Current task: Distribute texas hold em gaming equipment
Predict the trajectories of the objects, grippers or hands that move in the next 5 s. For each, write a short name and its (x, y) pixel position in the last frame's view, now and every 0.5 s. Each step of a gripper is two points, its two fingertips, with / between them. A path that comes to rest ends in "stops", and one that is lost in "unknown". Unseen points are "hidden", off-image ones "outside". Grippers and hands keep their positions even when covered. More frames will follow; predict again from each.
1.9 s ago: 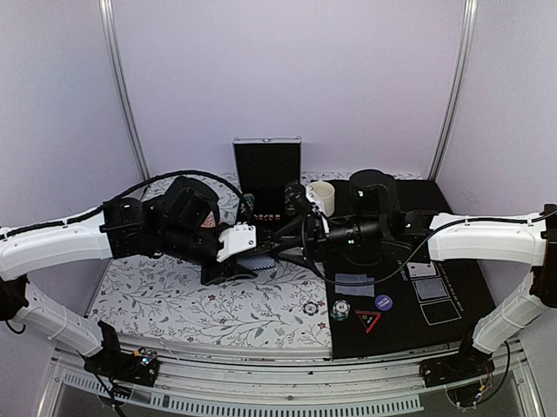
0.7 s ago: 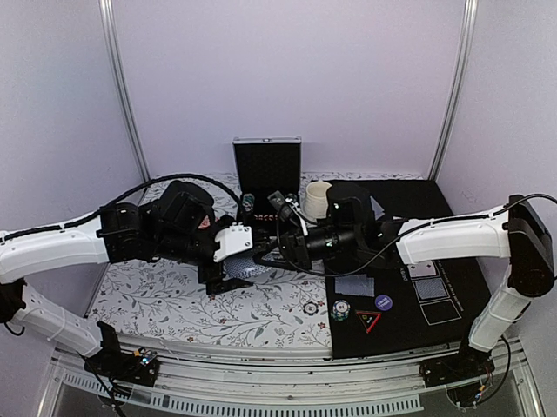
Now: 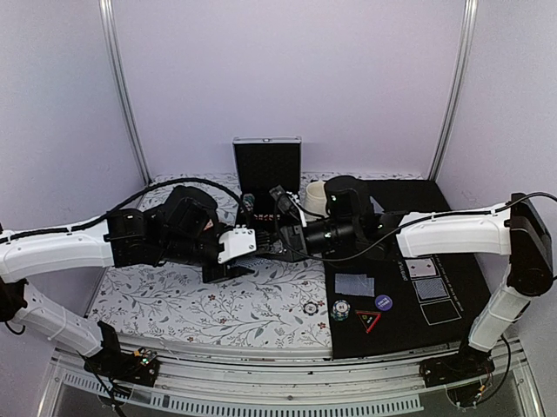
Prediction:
blue-backed playing card: (253, 256) (253, 257) (253, 259) (255, 259) (255, 259) (255, 259) (256, 258) (259, 256) (262, 253) (267, 249) (285, 231)
right gripper: (255, 246)/(258, 255) (253, 248)/(255, 257) (254, 249)/(256, 259) (256, 249)/(257, 258) (255, 250)/(257, 258) (256, 252)/(258, 258) (260, 252)/(261, 258) (264, 251)/(266, 256) (269, 249)/(271, 253) (276, 245)/(277, 250) (298, 224)/(299, 228)

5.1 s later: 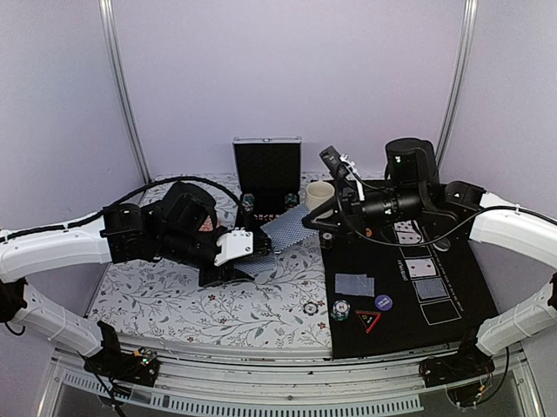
blue-backed deck of cards: (255, 262) (253, 262) (253, 262) (253, 262) (253, 262) (252, 263) (256, 281) (261, 293) stops
blue-backed playing card: (288, 228) (371, 235) (400, 269) (429, 302) (438, 306) stops
left gripper: (255, 279)/(270, 248) (253, 280)/(267, 248) (254, 281)/(266, 247) (255, 282)/(265, 247) (255, 282)/(264, 246) (254, 283)/(263, 247) (255, 299)/(273, 268) (259, 312)/(284, 280) (263, 298)/(283, 260) (235, 266)/(242, 227) (162, 250)/(156, 222)
right gripper: (302, 220)/(303, 224) (379, 229)/(380, 233) (406, 262)/(407, 265) (433, 295)/(435, 298) (444, 299)/(447, 301) (448, 302)/(451, 304) (441, 257)/(448, 261) (428, 223)/(439, 231) (419, 204)/(430, 219) (417, 195)/(425, 214) (421, 223)/(422, 243)

